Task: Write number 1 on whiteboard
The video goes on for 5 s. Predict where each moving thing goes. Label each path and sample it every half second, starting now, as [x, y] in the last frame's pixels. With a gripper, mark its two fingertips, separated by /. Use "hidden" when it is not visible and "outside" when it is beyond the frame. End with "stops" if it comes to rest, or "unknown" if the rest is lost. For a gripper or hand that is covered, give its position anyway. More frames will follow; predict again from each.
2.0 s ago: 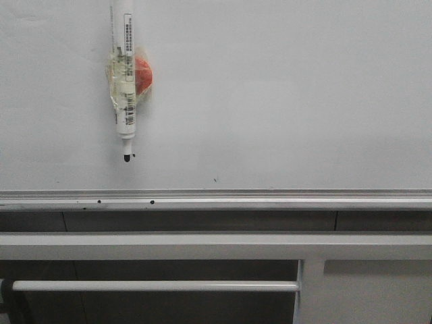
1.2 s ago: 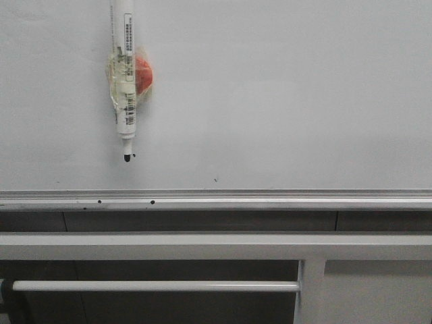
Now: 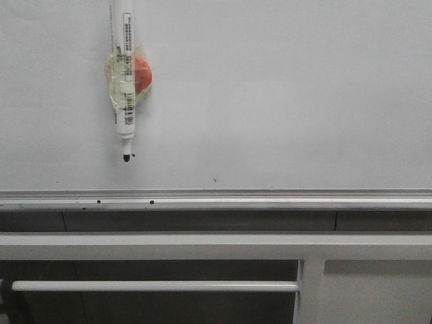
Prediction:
white marker with taped red magnet: [124, 70] [124, 70] [124, 70] [124, 70] [124, 70] [124, 70] [124, 70] [124, 70] [124, 70] [124, 70] [135, 70]
left gripper: outside outside outside outside outside outside [83, 130]/[21, 122] [132, 132]/[89, 127] [157, 127]/[112, 126] [155, 129]/[115, 127] [155, 133]/[133, 129]

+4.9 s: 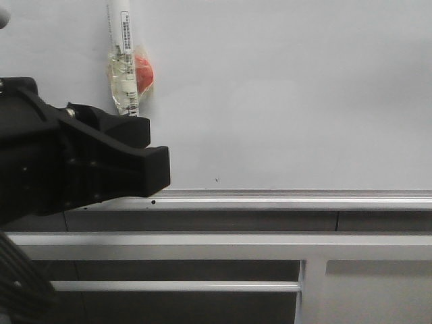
white marker with taped red magnet: [124, 70] [190, 71] [218, 77] [236, 74] [240, 52] [235, 50] [282, 20] [396, 0] [411, 0] [411, 0] [387, 0]
left gripper: [145, 132]/[124, 129] [200, 140]/[175, 129] [198, 147]/[178, 126] [201, 141]/[184, 114] [212, 116]/[194, 89] [217, 126]/[181, 71] [204, 105]/[148, 41] [65, 37]/[17, 7] [32, 29]/[5, 3] [14, 26]/[0, 0] [14, 27]/[0, 0]
right gripper: outside outside outside [279, 23]/[298, 10] [250, 48]/[257, 33] [252, 34]/[258, 20] outside outside outside outside outside

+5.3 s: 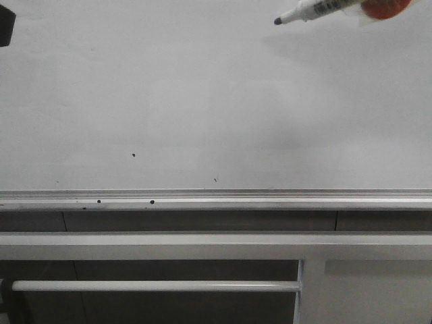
white marker with taped red magnet: [371, 0] [376, 5] [368, 32] [352, 86] [323, 127] [291, 121] [276, 107] [262, 97] [253, 95] [244, 77] [236, 68]
left gripper: [13, 27]/[0, 0] [13, 27]/[0, 0] [13, 27]/[0, 0] [13, 27]/[0, 0] [93, 64]/[27, 13] [184, 183]/[136, 102] [211, 176]/[167, 85] [233, 170]/[194, 70] [237, 162]/[194, 67] [236, 140]/[179, 62] [232, 135]/[180, 66]
right gripper: outside outside [396, 22]/[400, 14] [368, 81]/[374, 72] [347, 121]/[353, 108] [312, 109]/[316, 93] [294, 90]/[299, 75] [278, 77]/[284, 63] [266, 77]/[273, 63] [257, 55]/[265, 42] [251, 46]/[258, 34]

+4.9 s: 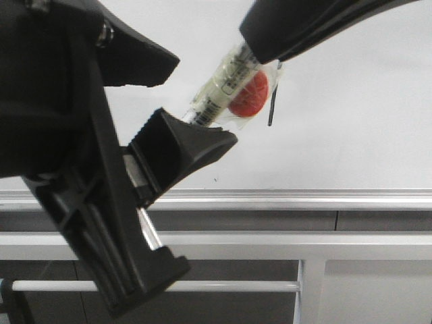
white marker with taped red magnet: [237, 70] [232, 62] [228, 59] [177, 62] [134, 70] [108, 85] [96, 90] [96, 90] [88, 92] [90, 109] [94, 115]
left gripper: [235, 139]/[178, 61] [216, 115]/[194, 86] [209, 115]/[186, 88] [177, 114]/[153, 101] [147, 120]/[122, 113] [124, 132]/[99, 123] [114, 136]/[91, 127] [117, 136]/[94, 128] [112, 136]/[88, 129] [116, 150]/[87, 146] [123, 156]/[85, 152]
right gripper: [252, 47]/[259, 35] [246, 38]/[254, 28] [206, 8]/[283, 17] outside outside outside outside outside outside outside outside

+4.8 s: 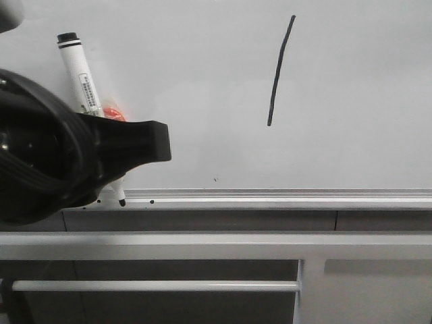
left gripper: [117, 157]/[89, 152] [132, 155]/[79, 152] [94, 146]/[47, 144] [21, 132]/[0, 132] outside outside outside outside outside outside outside

